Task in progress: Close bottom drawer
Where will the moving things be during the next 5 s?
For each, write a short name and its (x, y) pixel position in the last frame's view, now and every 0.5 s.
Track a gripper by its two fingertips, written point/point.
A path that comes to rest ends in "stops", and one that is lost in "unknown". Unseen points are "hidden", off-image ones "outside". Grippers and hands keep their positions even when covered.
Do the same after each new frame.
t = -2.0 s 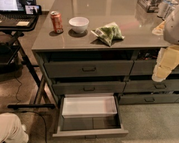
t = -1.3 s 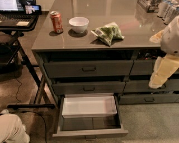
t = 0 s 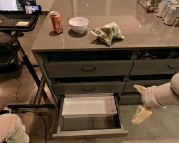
robot gripper with yellow fingers: (134, 86)/(133, 123) (133, 88)/(132, 124) (129, 93)/(128, 127) (126, 103)/(124, 134) (123, 111)/(121, 139) (120, 116)/(118, 142) (119, 116)/(118, 142) (116, 123)/(116, 142) (111, 133)/(111, 142) (109, 139)/(109, 142) (109, 139)/(108, 142)

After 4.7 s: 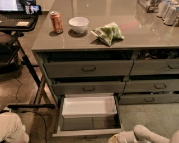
gray drawer with white tray: (90, 116) (90, 116) (90, 115) (90, 113) (90, 109) (90, 107) (89, 106) stops
robot gripper with yellow fingers: (109, 141)/(109, 142) (108, 139)/(108, 142) (108, 137)/(108, 141) (108, 130)/(109, 142) (109, 123)/(111, 142) (109, 119)/(110, 142) (109, 120)/(108, 137) (107, 124)/(106, 132) (107, 124)/(107, 127) (108, 120)/(108, 123) (109, 117)/(109, 118)

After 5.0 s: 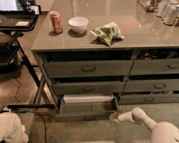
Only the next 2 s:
gray drawer with white tray: (89, 105) (89, 104) (89, 103) (89, 100) (89, 98)
robot gripper with yellow fingers: (109, 117)/(109, 118) (107, 114)/(107, 117) (104, 111)/(104, 116) (105, 105)/(104, 118) (106, 99)/(105, 120)

